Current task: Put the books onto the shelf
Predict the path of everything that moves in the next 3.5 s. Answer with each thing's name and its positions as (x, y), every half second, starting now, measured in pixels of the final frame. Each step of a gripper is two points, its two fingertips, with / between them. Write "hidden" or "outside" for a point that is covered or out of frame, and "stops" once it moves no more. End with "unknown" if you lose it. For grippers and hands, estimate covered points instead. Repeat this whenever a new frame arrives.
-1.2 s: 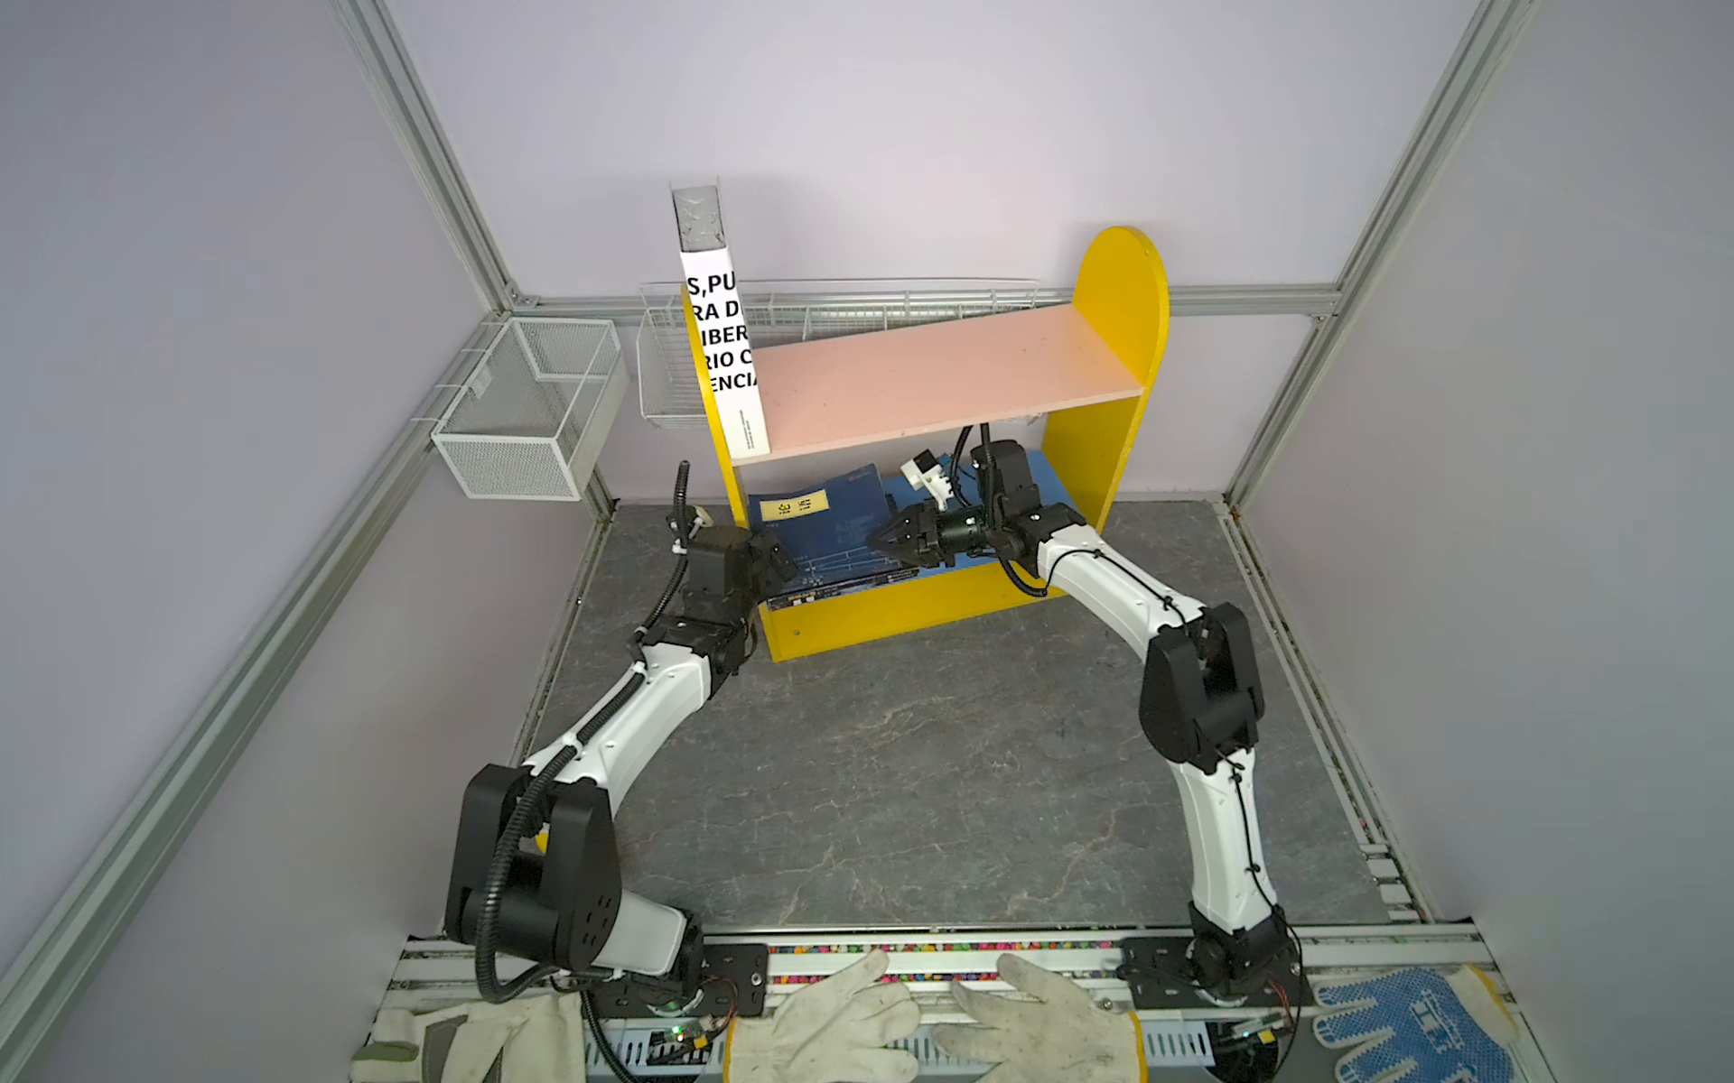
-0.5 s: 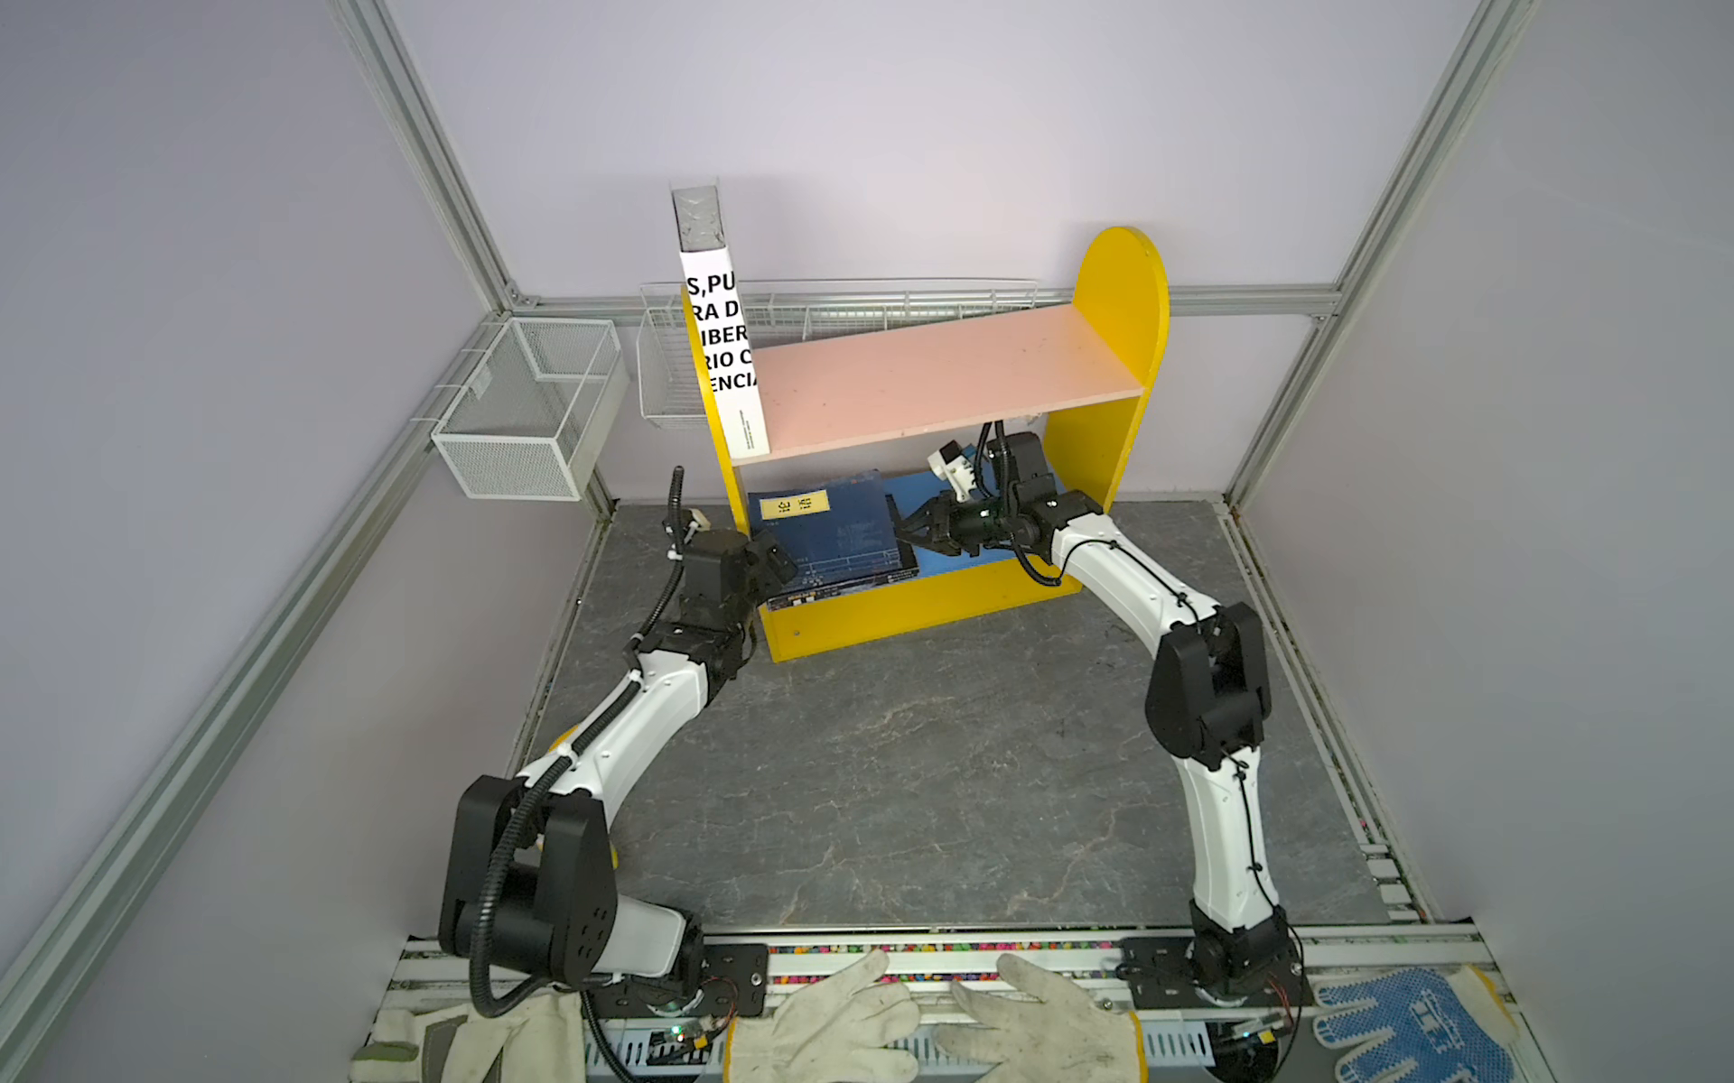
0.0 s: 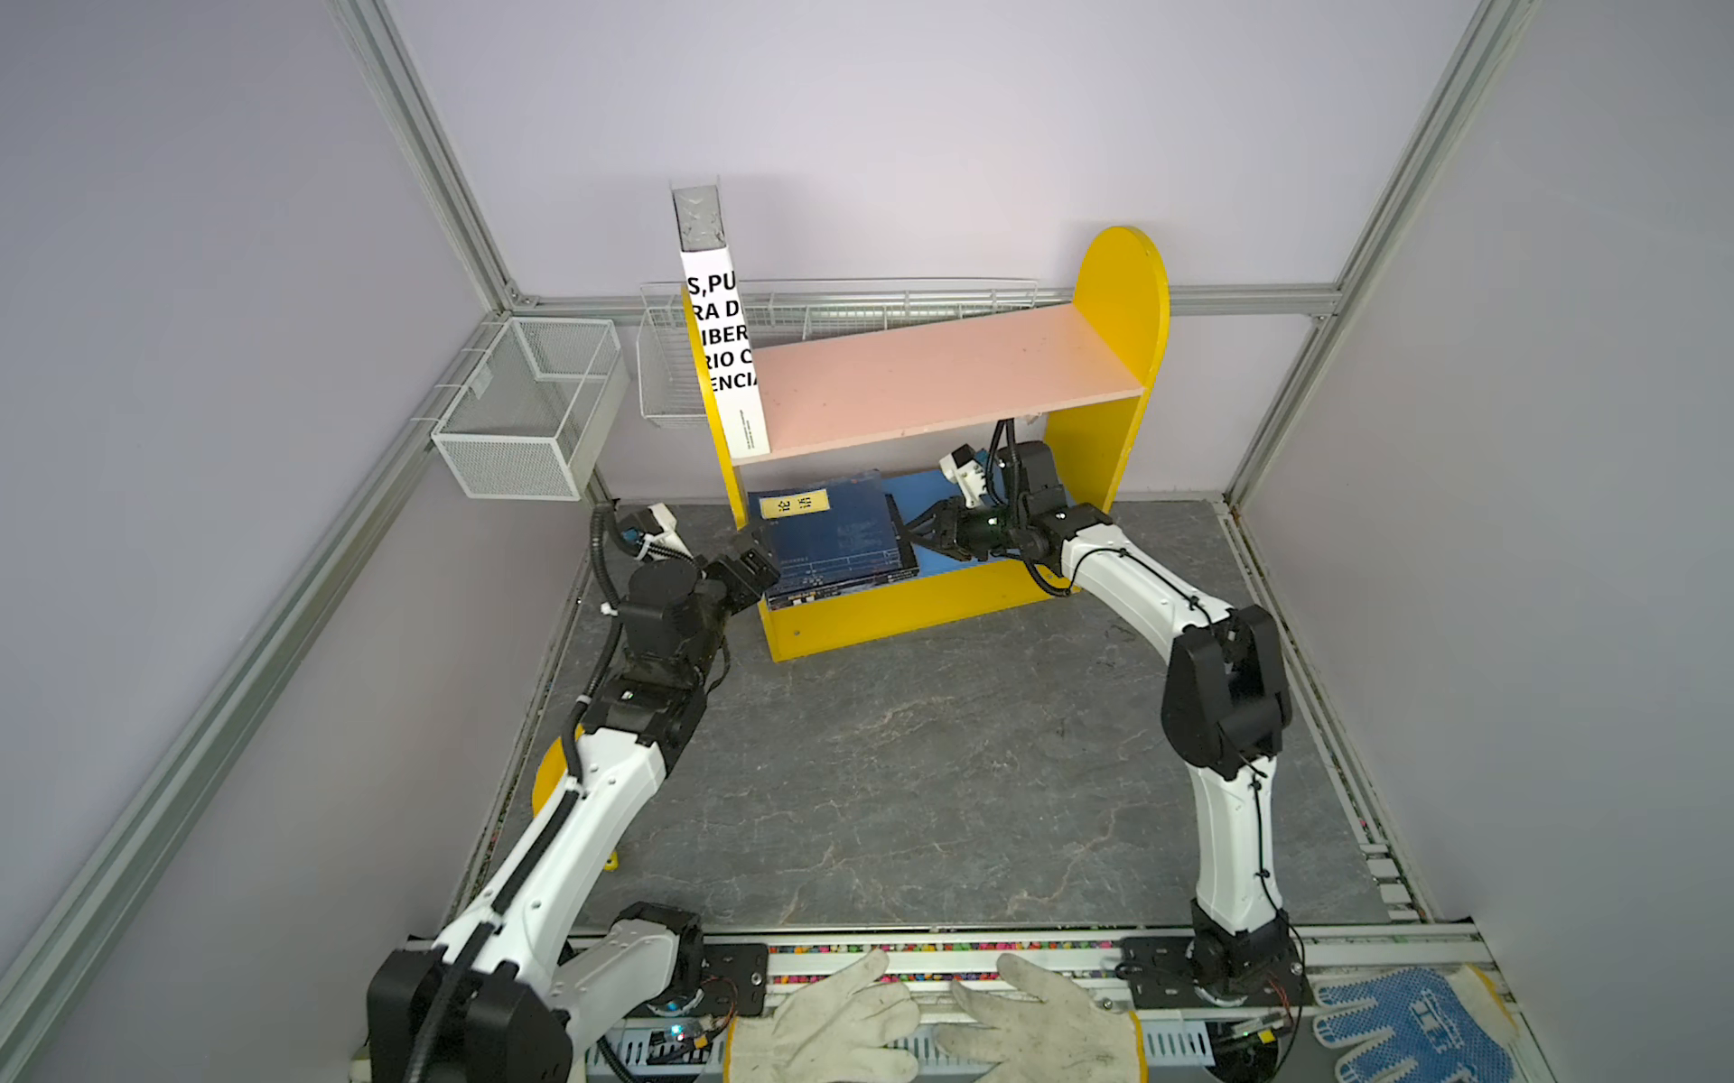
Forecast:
robot's left gripper: (705, 559)/(762, 525) (660, 653)/(726, 627) (616, 677)/(688, 636) (609, 686)/(677, 654) (628, 651)/(695, 626) stops
robot's right gripper: (903, 532)/(914, 537) (964, 562)/(996, 562) (1108, 667)/(1171, 672) (1217, 705)/(1291, 735) (1198, 689)/(1268, 713) (1154, 655)/(1216, 666) (1145, 639)/(1206, 646) (1143, 641)/(1204, 647)

